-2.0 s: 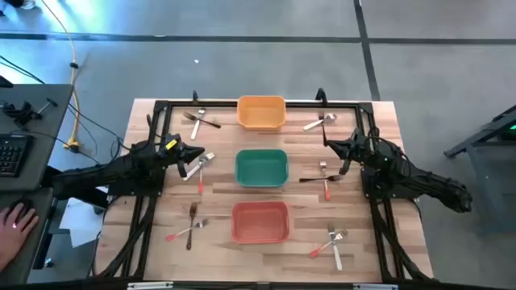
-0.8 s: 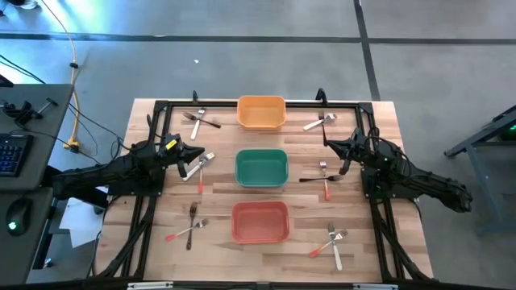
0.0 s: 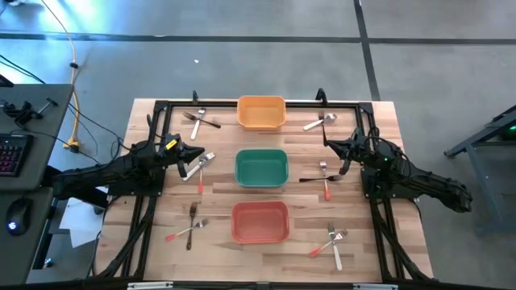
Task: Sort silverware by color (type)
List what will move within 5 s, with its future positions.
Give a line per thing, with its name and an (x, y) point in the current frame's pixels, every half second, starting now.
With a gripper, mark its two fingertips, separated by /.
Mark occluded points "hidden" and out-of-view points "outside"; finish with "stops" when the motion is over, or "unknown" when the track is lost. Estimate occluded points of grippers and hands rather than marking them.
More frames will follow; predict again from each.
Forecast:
robot's left gripper: (205, 150)/(205, 150) (205, 150)/(205, 150) (204, 149)/(204, 149) (202, 143)/(202, 143) (197, 132)/(197, 132) stops
robot's right gripper: (327, 142)/(327, 142) (327, 142)/(327, 142) (327, 141)/(327, 141) (341, 121)/(341, 121) (352, 111)/(352, 111) (330, 114)/(332, 114) (313, 114)/(319, 111) (317, 126)/(319, 120) (316, 127)/(316, 120) (315, 129)/(316, 124) (316, 129)/(317, 127)

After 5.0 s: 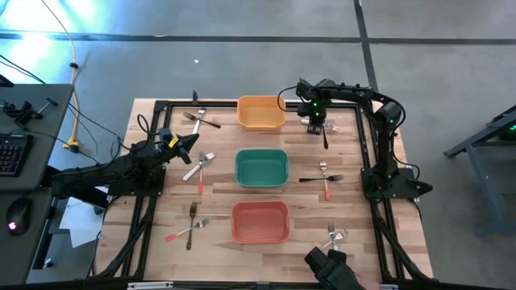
white-handled fork: (319, 125) (316, 103) (296, 135) (269, 192) (260, 215) (261, 221) (259, 225) stops
robot's left gripper: (199, 135)/(199, 135) (199, 135)/(199, 135) (199, 135)/(199, 135) (199, 135)/(199, 135) (199, 135)/(199, 135) (199, 135)/(199, 135) (201, 138)/(201, 138) (204, 146)/(204, 146) (206, 148)/(206, 148) (207, 152)/(207, 152) (203, 152)/(204, 153)
robot's right gripper: (317, 129)/(317, 128) (317, 122)/(317, 121) (298, 135)/(299, 134) (263, 193)/(264, 192) (258, 216)/(259, 215) (258, 220)/(259, 219) (257, 224)/(259, 220) (244, 208)/(244, 208) (233, 172)/(233, 172) (247, 147)/(247, 147) (278, 133)/(278, 133)

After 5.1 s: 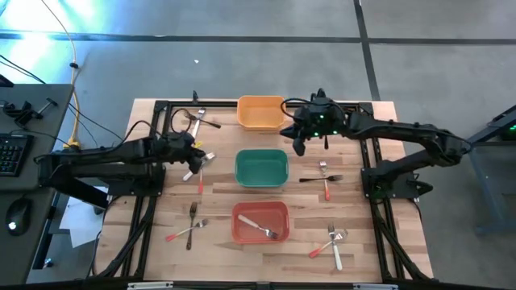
orange-handled fork: (187, 230) (187, 230) (187, 230) (187, 230) (187, 230) (185, 230) (186, 220) (210, 168) (240, 124) (258, 111) (259, 113)
robot's left gripper: (204, 152)/(205, 154) (205, 182)/(205, 184) (185, 221)/(186, 223) (187, 223)/(189, 228) (186, 225)/(188, 231) (186, 232)/(186, 232) (186, 220)/(186, 220) (211, 163)/(211, 163) (246, 117)/(246, 117) (264, 108)/(264, 108) (257, 114)/(257, 114)
robot's right gripper: (281, 133)/(281, 133) (288, 138)/(288, 138) (289, 140)/(289, 140) (290, 138)/(290, 138) (290, 137)/(290, 137) (290, 137)/(290, 137) (290, 136)/(290, 136) (292, 132)/(292, 132) (293, 130)/(293, 130) stops

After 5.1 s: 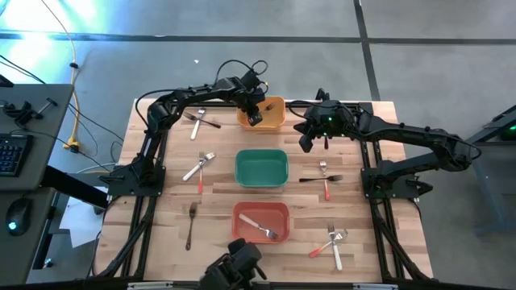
black fork: (321, 179) (321, 179) (321, 179) (321, 179) (321, 179) (319, 180) (308, 178) (283, 173) (257, 168) (260, 169) (262, 171)
robot's left gripper: (257, 113)/(258, 114) (257, 108)/(258, 109) (249, 122)/(249, 122) (229, 133)/(229, 133) stops
robot's right gripper: (294, 127)/(294, 127) (294, 127)/(294, 127) (300, 156)/(300, 155) (323, 181)/(324, 176) (322, 183)/(322, 178) (322, 181)/(322, 181) (312, 181)/(312, 181) (282, 167)/(282, 167) (254, 167)/(254, 167) (265, 169)/(265, 169) (259, 168)/(259, 168)

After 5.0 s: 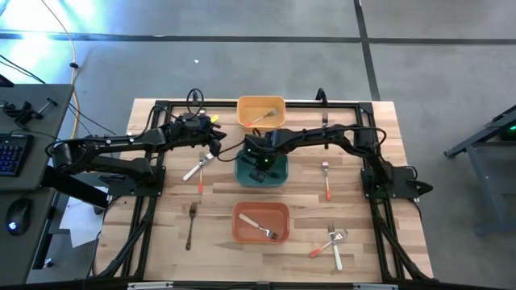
white-handled fork: (198, 167) (198, 167) (198, 167) (198, 167) (198, 167) (198, 167) (198, 167) (197, 166) (199, 165) (218, 168) (241, 172)
robot's left gripper: (226, 135)/(226, 135) (226, 135)/(226, 135) (226, 135)/(226, 135) (222, 132)/(222, 132) (211, 128)/(211, 128) (202, 151)/(205, 154) (195, 166)/(200, 170) (190, 170)/(194, 173) (193, 170)/(194, 171) (207, 161)/(208, 162) (232, 173)/(233, 175)
robot's right gripper: (259, 168)/(259, 168) (260, 170)/(262, 166) (256, 144)/(256, 144) (266, 143)/(266, 143) (294, 130)/(294, 130) (297, 131)/(297, 131) (297, 131)/(297, 131) (297, 131)/(297, 131) (297, 130)/(297, 130) stops

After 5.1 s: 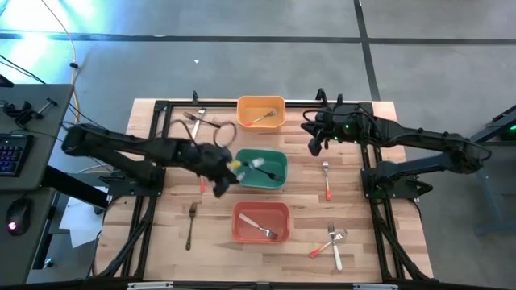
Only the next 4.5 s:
white-handled fork: (245, 172) (257, 197) (265, 219) (258, 230) stops
robot's left gripper: (238, 180)/(239, 182) (257, 208)/(258, 211) (255, 224)/(255, 226) (250, 227)/(252, 230) (253, 222)/(254, 224) (254, 196)/(254, 196) (235, 164)/(235, 164) (223, 140)/(223, 140) (226, 130)/(226, 130) (233, 134)/(233, 134)
robot's right gripper: (301, 125)/(301, 125) (305, 117)/(305, 117) (305, 117)/(305, 117) (305, 117)/(305, 117) (305, 117)/(305, 117) (301, 125)/(301, 125) (302, 122)/(302, 122) (305, 120)/(305, 120) (321, 153)/(321, 153) (324, 199)/(324, 199)

